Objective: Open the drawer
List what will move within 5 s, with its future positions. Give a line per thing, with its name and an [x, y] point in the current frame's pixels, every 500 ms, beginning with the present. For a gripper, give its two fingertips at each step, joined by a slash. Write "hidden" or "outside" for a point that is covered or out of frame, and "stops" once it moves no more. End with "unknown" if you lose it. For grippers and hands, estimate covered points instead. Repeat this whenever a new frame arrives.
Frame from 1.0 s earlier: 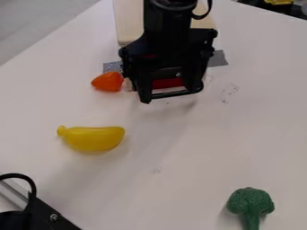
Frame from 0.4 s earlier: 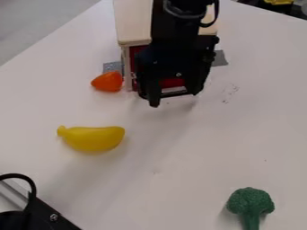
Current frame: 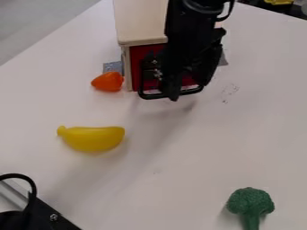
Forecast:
red wooden drawer with black handle: [166, 59] [166, 59] [166, 59] [166, 59] [166, 59] [166, 59] [166, 59] [165, 61] [165, 66] [165, 71] [166, 76]
black robot gripper: [174, 100]/[202, 85] [189, 93]/[205, 77] [190, 92]/[198, 75] [180, 102]/[188, 81] [161, 117]/[171, 90] [160, 116]/[170, 92] [164, 109]/[167, 97] [164, 114]/[167, 102] [162, 122]/[165, 111] [161, 130]/[164, 120] [158, 138]/[162, 128]

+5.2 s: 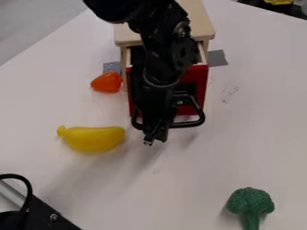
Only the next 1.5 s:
red wooden drawer with black handle: [166, 78] [166, 82] [168, 88] [170, 96]
black robot gripper: [157, 142]/[161, 131] [158, 146]/[162, 136] [158, 162]/[164, 146] [159, 174]/[170, 150]

